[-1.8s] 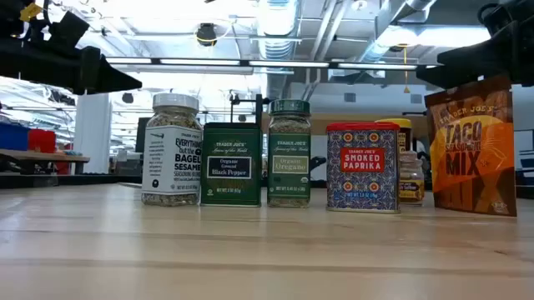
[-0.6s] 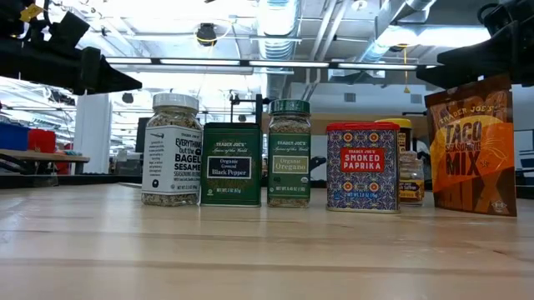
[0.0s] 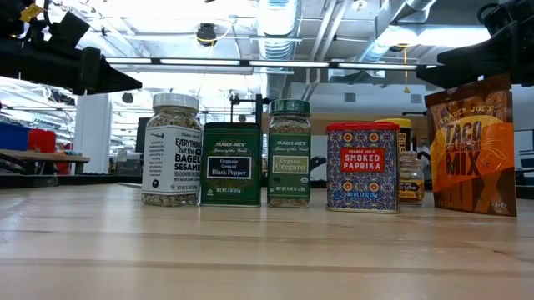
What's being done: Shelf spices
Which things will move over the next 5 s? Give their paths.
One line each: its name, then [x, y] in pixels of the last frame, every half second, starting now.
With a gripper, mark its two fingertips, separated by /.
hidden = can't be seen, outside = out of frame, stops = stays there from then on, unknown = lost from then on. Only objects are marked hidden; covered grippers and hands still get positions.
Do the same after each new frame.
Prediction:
robot's left gripper: [136, 89]/[142, 89] [136, 89]/[142, 89] [136, 89]/[142, 89] [136, 87]/[142, 84] [142, 42]/[147, 40] [174, 29]/[178, 29] [188, 34]/[179, 21] [172, 73]/[164, 53] [165, 77]/[155, 56] [178, 85]/[175, 71] [179, 85]/[176, 73]
robot's right gripper: [437, 62]/[417, 77] [437, 62]/[417, 77] [437, 62]/[417, 77] [437, 49]/[417, 69] outside/[417, 24] outside/[382, 18] outside/[368, 21] outside/[368, 26] outside/[365, 22] outside/[364, 20] outside/[364, 20]

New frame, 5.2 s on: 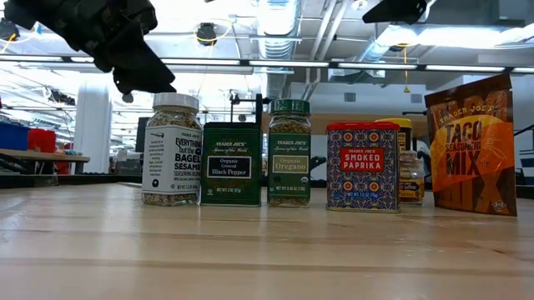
white-capped bagel seasoning jar: [172, 151] [172, 151] [172, 151] [171, 151] [171, 151] [167, 146] [167, 104] [171, 61] [224, 22] [269, 35] [285, 68]
robot's left gripper: [176, 91]/[174, 80] [166, 82]/[151, 68] [182, 77]/[157, 56] [193, 103]/[168, 86] [189, 122]/[162, 109] [195, 120]/[165, 107] [192, 115]/[171, 105] [190, 18]/outside outside [281, 15]/[271, 10] [290, 56]/[281, 54]
robot's right gripper: outside/[364, 20] outside/[365, 21] outside/[368, 27] outside/[380, 34] outside/[386, 26] outside/[386, 26] outside/[386, 26] outside/[386, 26] outside/[393, 31] outside/[402, 27] outside/[400, 26]

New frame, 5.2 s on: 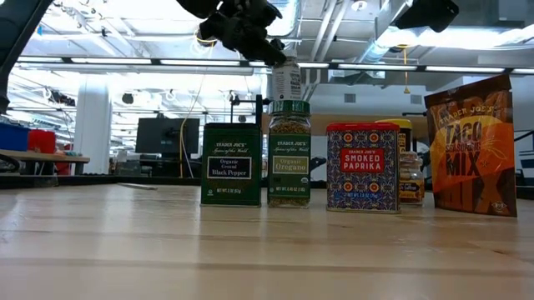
white-capped bagel seasoning jar: [287, 80] [288, 80] [289, 80] [290, 83] [292, 87] stops
robot's left gripper: [290, 61]/[282, 57] [293, 62]/[285, 57] [293, 62]/[285, 57] [297, 76]/[292, 72] [297, 79]/[292, 73] [297, 56]/[293, 53] [276, 39]/[264, 29] [272, 48]/[261, 43] [265, 57]/[265, 57] [263, 61]/[263, 61] [236, 31]/[236, 31]
robot's right gripper: outside/[399, 24] outside/[399, 24] outside/[399, 24] outside/[400, 25] outside/[400, 25] outside/[400, 25] outside/[380, 21] outside/[356, 0] outside/[352, 8] outside/[333, 23] [332, 31]/[332, 33]

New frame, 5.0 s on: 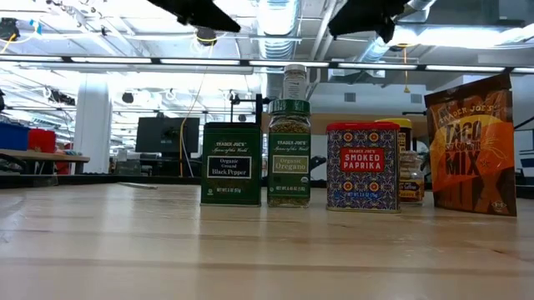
white-capped bagel seasoning jar: [294, 89] [294, 89] [294, 89] [294, 89] [294, 89] [291, 88] [288, 87] [286, 87] [286, 85] stops
robot's left gripper: [238, 31]/[238, 31] [235, 38]/[235, 38] [276, 49]/[276, 49] [287, 63]/[287, 63] [279, 78]/[279, 78] [282, 77]/[282, 77] [277, 81]/[277, 81] [274, 83]/[274, 83] [274, 82]/[274, 82] [272, 81]/[272, 81] [260, 67]/[260, 67]
robot's right gripper: [330, 29]/[331, 33] [342, 52]/[342, 52] [350, 64]/[350, 64] [326, 81]/[326, 81] [307, 90]/[308, 90] [302, 85]/[302, 85] [299, 83]/[299, 83] stops

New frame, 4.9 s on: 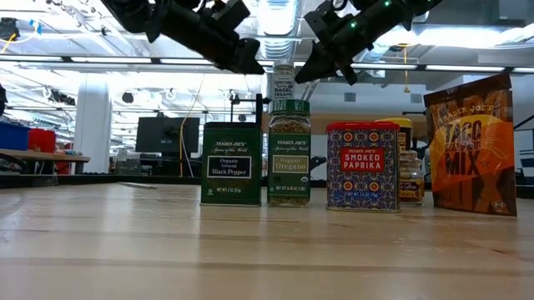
robot's right gripper: [297, 80]/[297, 80] [295, 78]/[295, 78] [298, 81]/[298, 81] [295, 76]/[295, 76] [294, 73]/[294, 73] [291, 68]/[292, 68] [291, 68]/[291, 68] [291, 68]/[291, 68] [296, 80]/[297, 80] [292, 72]/[292, 72] [294, 76]/[294, 76]

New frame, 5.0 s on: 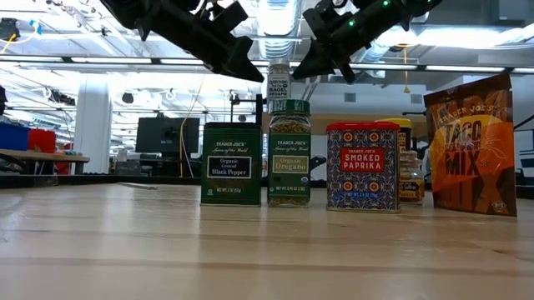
robot's right gripper: [294, 76]/[294, 76] [295, 77]/[296, 78] [294, 76]/[294, 76] [293, 73]/[293, 73] [293, 73]/[293, 74] [303, 88]/[303, 88] [306, 102]/[306, 102] [294, 86]/[294, 86] [292, 81]/[292, 81] stops

